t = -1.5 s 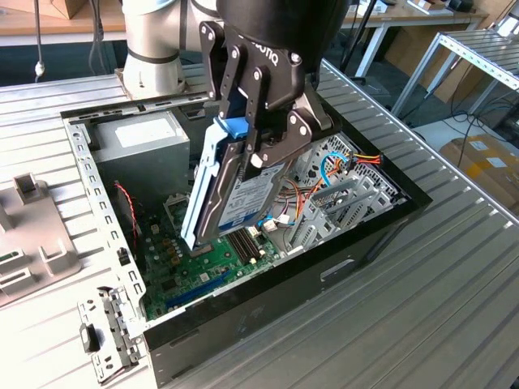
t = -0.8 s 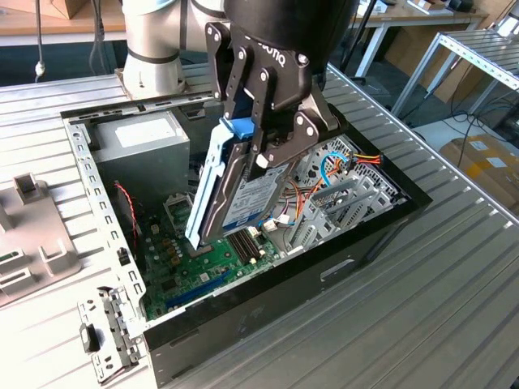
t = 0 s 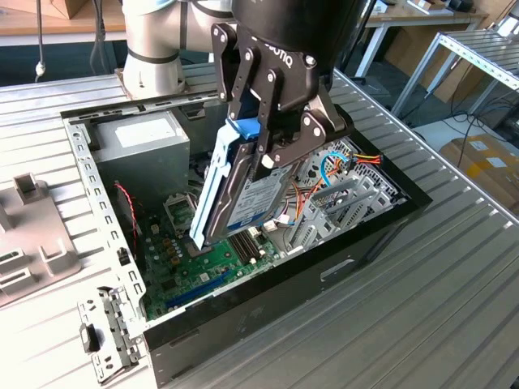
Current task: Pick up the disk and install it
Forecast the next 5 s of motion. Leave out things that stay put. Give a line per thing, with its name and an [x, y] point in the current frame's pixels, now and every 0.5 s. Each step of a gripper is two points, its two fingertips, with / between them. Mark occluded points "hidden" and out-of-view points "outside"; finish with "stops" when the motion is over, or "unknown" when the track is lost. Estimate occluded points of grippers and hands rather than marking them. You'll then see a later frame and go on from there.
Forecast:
hard disk in blue caddy: [252, 176] [255, 176] [258, 176] [262, 176] [266, 175] [271, 175] [275, 174] [278, 174] [282, 173] [286, 173] [289, 173]
gripper: [246, 158]/[263, 178] [248, 157]/[265, 177] [252, 157]/[268, 177] [254, 157]/[271, 177] [260, 156]/[276, 176] [263, 156]/[280, 175] [267, 156]/[284, 175] [271, 155]/[288, 174] [276, 154]/[293, 173] [279, 154]/[296, 173] [281, 153]/[299, 172]

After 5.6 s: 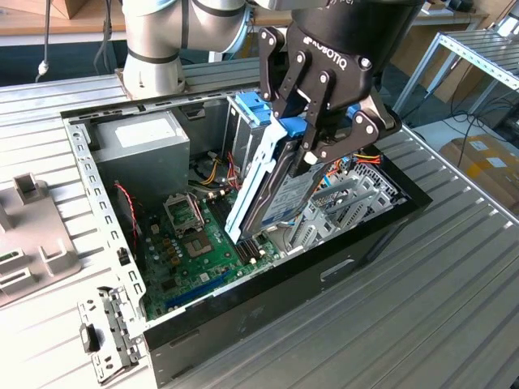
hard disk in blue caddy: [291, 173] [293, 173] [294, 173] [296, 173] [298, 173] [299, 173] [301, 173] [302, 173] [304, 173] stops
gripper: [283, 153]/[300, 172] [284, 154]/[302, 173] [286, 154]/[303, 173] [288, 154]/[305, 173] [289, 154]/[307, 173] [291, 154]/[308, 173] [292, 154]/[310, 173] [294, 154]/[311, 173] stops

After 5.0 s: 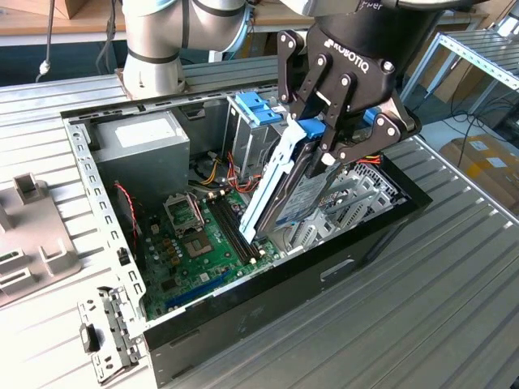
hard disk in blue caddy: [307, 173] [308, 173] [311, 173] [313, 172] [315, 171] [318, 167] [321, 165] [324, 165] [327, 167] [331, 169] [333, 170]
gripper: [298, 154]/[315, 173] [300, 154]/[318, 172] [302, 154]/[319, 172] [304, 154]/[322, 172] [306, 153]/[324, 172] [310, 150]/[327, 169] [313, 146]/[331, 164] [317, 147]/[335, 166] [321, 149]/[338, 168] [322, 150]/[340, 169] [327, 152]/[345, 171]

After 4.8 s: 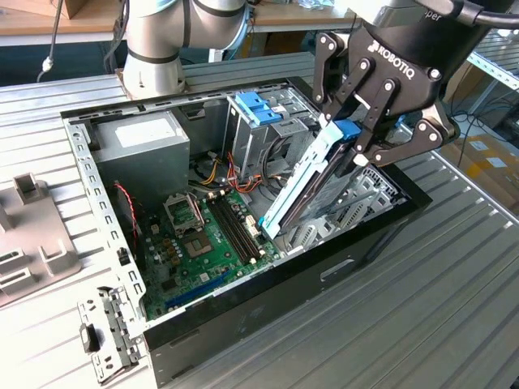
hard disk in blue caddy: [332, 170] [335, 171] [336, 172] [337, 173] [339, 173] [341, 173] [342, 174] [343, 174] [344, 174] stops
gripper: [326, 152]/[344, 171] [328, 152]/[345, 171] [329, 153]/[347, 172] [331, 154]/[349, 173] [332, 154]/[350, 173] [334, 155]/[352, 174] [335, 155]/[353, 174] [336, 155]/[354, 175] [338, 156]/[356, 175] stops

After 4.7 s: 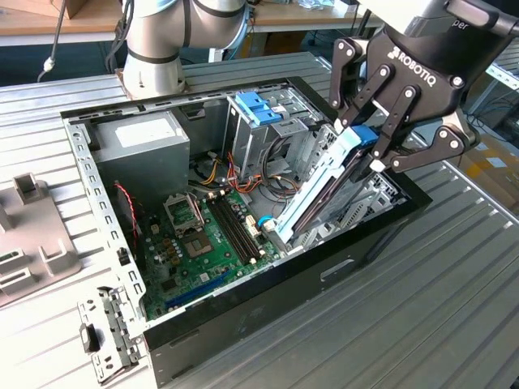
hard disk in blue caddy: [346, 175] [347, 176] [350, 175] [354, 174] [359, 173] [363, 172] [368, 169] [373, 166] [378, 163] [382, 161] [387, 159]
gripper: [340, 156]/[358, 175] [342, 157]/[360, 176] [342, 157]/[361, 176] [346, 158]/[364, 178] [352, 159]/[370, 179] [356, 155]/[375, 174] [363, 149]/[382, 168] [370, 145]/[388, 163] [376, 141]/[394, 160] [380, 140]/[398, 158] [386, 138]/[403, 156]

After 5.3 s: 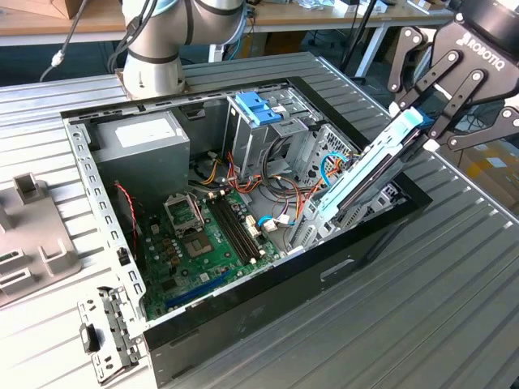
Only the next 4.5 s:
hard disk in blue caddy: [390, 158] [395, 156] [401, 153] [408, 150] [415, 146] [422, 143] [426, 140] [429, 139] stops
gripper: [389, 136]/[407, 154] [394, 134]/[412, 152] [401, 131]/[419, 148] [409, 128]/[427, 145] [417, 125]/[434, 141] [423, 120]/[440, 136] [428, 117]/[445, 133] [436, 113]/[453, 129] stops

